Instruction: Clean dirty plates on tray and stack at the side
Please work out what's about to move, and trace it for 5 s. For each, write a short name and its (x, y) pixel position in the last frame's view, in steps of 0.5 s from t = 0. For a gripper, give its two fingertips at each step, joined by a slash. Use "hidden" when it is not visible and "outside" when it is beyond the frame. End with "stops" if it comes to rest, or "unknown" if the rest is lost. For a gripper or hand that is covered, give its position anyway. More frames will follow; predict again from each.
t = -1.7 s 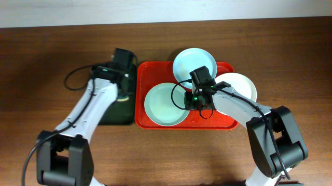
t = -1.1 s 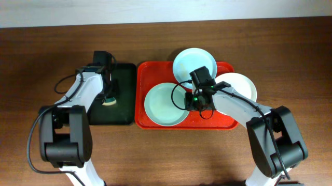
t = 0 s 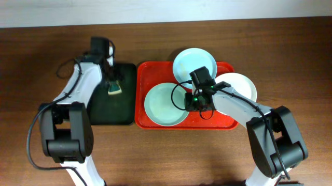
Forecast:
pale green plate: (167, 104) (168, 107) (168, 110) (153, 100) (134, 88) (117, 82) (112, 93) (110, 90) (108, 85) (106, 80) (105, 80)
robot's left gripper: (104, 74)/(121, 72) (77, 46)/(103, 41) stops
robot's right gripper: (186, 106)/(193, 106) (189, 107)/(189, 107) (191, 111)/(191, 111) (189, 106)/(189, 106) (159, 96)/(159, 96) (142, 79)/(142, 79) (134, 88)/(134, 88) (132, 82)/(132, 82) (119, 76)/(119, 76) (111, 69)/(111, 69) (111, 70)/(111, 70)

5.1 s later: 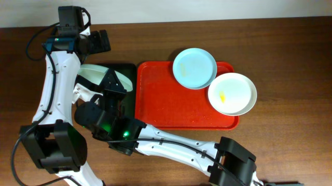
pale green plate: (105, 80) (105, 80) (111, 82) (116, 88) (126, 87) (171, 65) (230, 61) (263, 73) (284, 85) (280, 89) (274, 91)
robot's right gripper: (111, 70)/(111, 70) (111, 70)/(111, 70) (126, 72)/(126, 72) (137, 81)/(137, 81) (146, 86)/(146, 86) (193, 68)/(193, 68) (251, 75)/(251, 75) (285, 91)/(285, 91) (304, 101)/(304, 101) (304, 107)/(304, 107) (283, 100)/(288, 104)

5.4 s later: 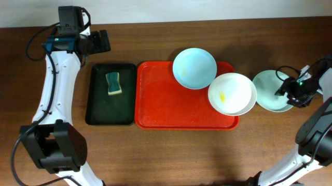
light blue plate: (195, 68) (195, 68) (195, 68) (195, 68) (195, 68) (195, 68) (195, 68) (195, 68) (195, 68) (194, 69) (189, 75)
robot's right gripper: (275, 94)/(287, 102) (293, 98)/(305, 105) (294, 99)/(300, 102) (292, 102)/(293, 102) (292, 90)/(304, 98) (244, 63)/(257, 68) (209, 58)/(225, 55) (213, 67)/(220, 66) (213, 66)/(219, 65) (214, 66)/(217, 66) (206, 70)/(206, 70)

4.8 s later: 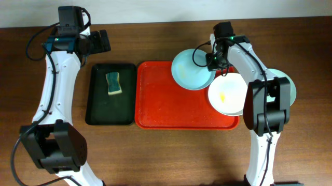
light blue plate: (193, 69) (182, 84) (178, 92) (175, 95) stops
robot's left gripper: (79, 45)/(105, 41) (80, 45)/(105, 41) (80, 45)/(105, 41) (79, 45)/(105, 41) (79, 45)/(105, 41) (79, 45)/(105, 41) (79, 45)/(105, 41) (80, 45)/(105, 41) (80, 45)/(105, 41) (91, 59)/(114, 54) (108, 79)/(118, 77)
robot's right gripper: (214, 66)/(214, 66) (203, 83)/(203, 83) (197, 93)/(197, 93) (197, 95)/(198, 96) (196, 97)/(203, 98) (188, 91)/(211, 90) (195, 102)/(202, 102) (195, 98)/(200, 97) (192, 102)/(198, 101) (191, 99)/(201, 99) (191, 102)/(201, 102)

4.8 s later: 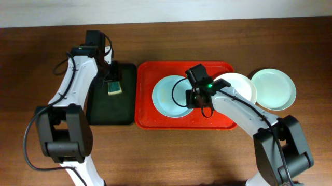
light blue plate: (175, 96) (175, 96) (175, 96) (175, 96) (175, 96) (175, 96) (175, 96) (174, 96) (172, 99) (172, 107) (175, 106)
green and yellow sponge: (114, 83) (114, 83) (114, 84) (113, 86) (114, 87) (115, 88) (117, 88) (118, 88) (118, 92) (118, 99) (118, 98)
robot's left gripper: (106, 78)/(121, 76) (109, 82)/(116, 81) (111, 83)/(116, 83) (113, 86)/(113, 86) (115, 86)/(115, 86) (115, 86)/(115, 86) (118, 86)/(118, 86) (118, 86)/(118, 86) (118, 87)/(118, 87) (120, 97)/(120, 97) (118, 95)/(118, 95)
robot's right gripper: (191, 101)/(201, 101) (191, 102)/(201, 102) (191, 102)/(201, 102) (184, 102)/(207, 101) (194, 93)/(202, 93) (194, 93)/(199, 93) (195, 92)/(199, 92) (196, 93)/(198, 94) (194, 102)/(195, 102) (194, 110)/(194, 110) (199, 108)/(200, 108)

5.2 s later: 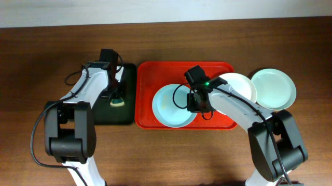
green and yellow sponge: (117, 97) (117, 96) (117, 95) (117, 95) (117, 95) (117, 88) (117, 92) (118, 93) (111, 82) (109, 81) (112, 83)
robot's left gripper: (118, 95)/(118, 95) (118, 95)/(118, 95) (119, 93)/(119, 93) (119, 93)/(119, 93) (119, 93)/(119, 93) (118, 86)/(118, 86) (118, 90)/(118, 90) (118, 91)/(118, 91) (105, 71)/(105, 71) (106, 80)/(106, 80) (113, 82)/(113, 82)
robot's right gripper: (196, 108)/(200, 108) (197, 103)/(200, 104) (195, 103)/(202, 104) (197, 104)/(201, 105) (198, 105)/(200, 106) (199, 105)/(199, 105) (199, 105)/(199, 105) (199, 105)/(199, 105) (198, 105)/(198, 105) (198, 105)/(198, 105) (190, 100)/(194, 100)

